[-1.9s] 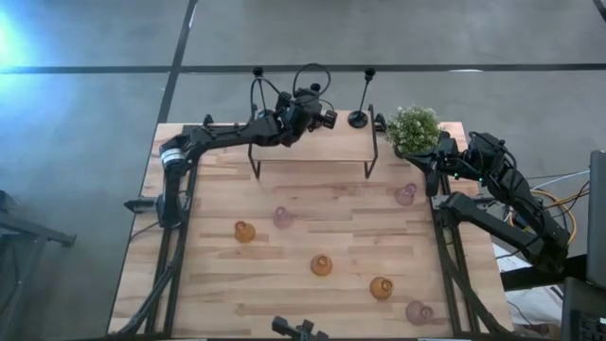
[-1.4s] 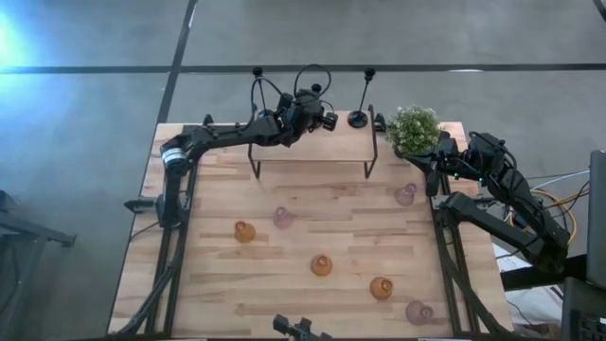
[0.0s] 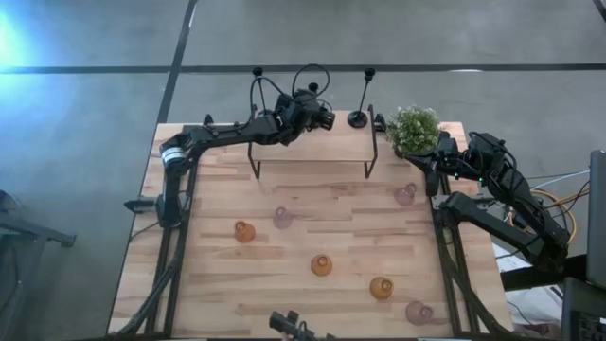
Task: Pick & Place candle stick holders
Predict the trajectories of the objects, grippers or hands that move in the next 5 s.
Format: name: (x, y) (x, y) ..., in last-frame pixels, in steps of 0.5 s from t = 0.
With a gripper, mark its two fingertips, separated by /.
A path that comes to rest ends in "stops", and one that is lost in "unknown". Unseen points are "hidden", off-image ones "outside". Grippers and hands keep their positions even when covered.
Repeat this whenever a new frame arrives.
robot's left gripper: (305, 97)/(320, 103) (303, 100)/(320, 108) (304, 108)/(320, 117) (307, 128)/(318, 140) (292, 144)/(298, 159) (260, 171)/(265, 188) (240, 216)/(239, 238) (229, 229)/(233, 247) (236, 224)/(244, 239) (242, 220)/(250, 235) (242, 219)/(250, 233)

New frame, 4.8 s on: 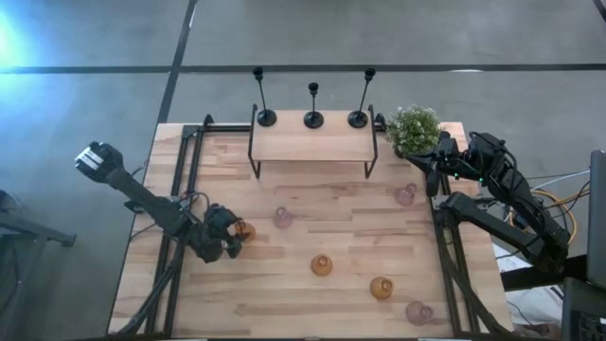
amber glass candle holder: (244, 232) (244, 232) (246, 231) (249, 234) (257, 219) (263, 167) (270, 143) (272, 135) (269, 133) stops
robot's left gripper: (243, 221)/(251, 234) (244, 221)/(252, 234) (246, 222)/(250, 229) (250, 224)/(254, 229) (259, 213)/(263, 219) (266, 157)/(272, 162) (272, 131)/(278, 137) (270, 123)/(276, 128) (266, 123)/(272, 127) (262, 120)/(268, 124) (263, 119)/(269, 123)

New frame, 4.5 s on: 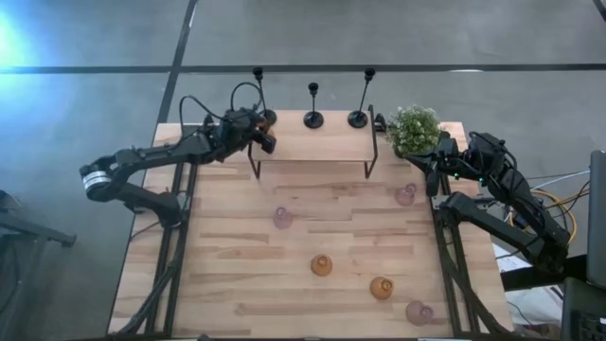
robot's left gripper: (262, 120)/(268, 124) (263, 119)/(269, 123) (263, 119)/(271, 125) (263, 118)/(271, 124) (256, 115)/(271, 127) (246, 126)/(259, 140) (248, 178)/(249, 197) (267, 212)/(263, 234) (271, 209)/(272, 229) (279, 204)/(285, 223) (285, 204)/(293, 220)

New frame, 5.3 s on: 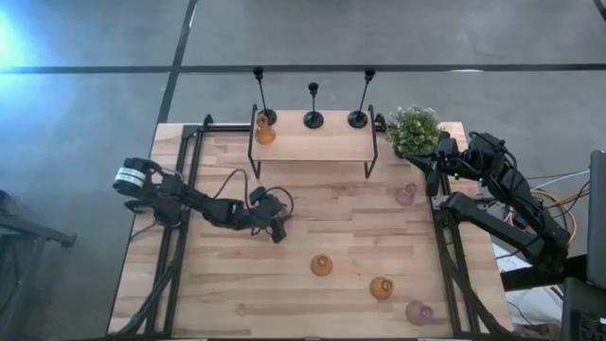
pink glass candle holder: (283, 216) (282, 196) (281, 176) (279, 155) (280, 150) (281, 144) stops
robot's left gripper: (286, 207)/(291, 216) (292, 206)/(296, 213) (289, 167)/(294, 173) (280, 140)/(287, 145) (282, 136)/(290, 140) (279, 128)/(287, 131) (283, 127)/(290, 131) (283, 128)/(290, 132) (281, 128)/(291, 134) (280, 126)/(294, 134) (282, 115)/(300, 126)

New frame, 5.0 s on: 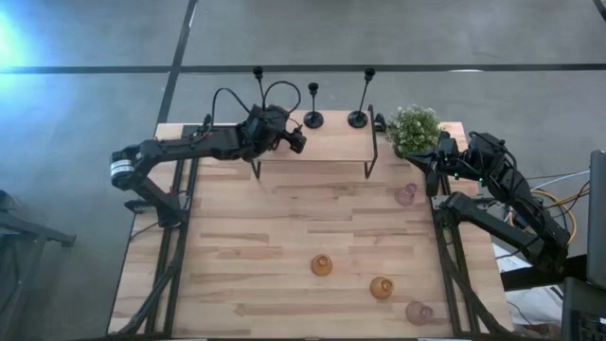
robot's left gripper: (282, 115)/(300, 126) (315, 127)/(322, 145) (289, 223)/(280, 244) (292, 241)/(284, 261) (295, 205)/(300, 224) (256, 167)/(264, 186) (245, 158)/(255, 176) (246, 160)/(256, 179) (251, 179)/(256, 200) (253, 191)/(254, 212) (260, 208)/(259, 228)
robot's right gripper: (405, 157)/(405, 157) (405, 157)/(405, 157) (405, 157)/(405, 157) (405, 157)/(405, 157) (405, 157)/(405, 157) (405, 157)/(405, 157) (397, 147)/(397, 147) (388, 150)/(388, 150) (350, 196)/(350, 196) (348, 256)/(348, 256) (348, 265)/(348, 265)

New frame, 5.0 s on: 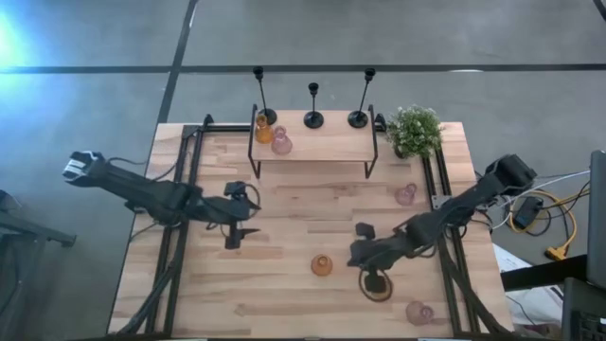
amber glass candle holder: (321, 265) (321, 265) (317, 265) (313, 263) (299, 254) (294, 252) stops
robot's left gripper: (260, 208)/(259, 228) (273, 218)/(271, 237) (273, 218)/(271, 238) (266, 232)/(262, 250) (270, 242)/(265, 260) (274, 246)/(270, 263) (283, 241)/(280, 260) (291, 240)/(289, 259) (295, 234)/(295, 252) (301, 237)/(300, 255) (302, 239)/(302, 254)
robot's right gripper: (348, 265)/(348, 265) (340, 269)/(340, 263) (329, 269)/(329, 260) (318, 263)/(318, 256) (304, 251)/(305, 243) (319, 247)/(318, 240) (361, 203)/(361, 203) (404, 163)/(404, 163) stops

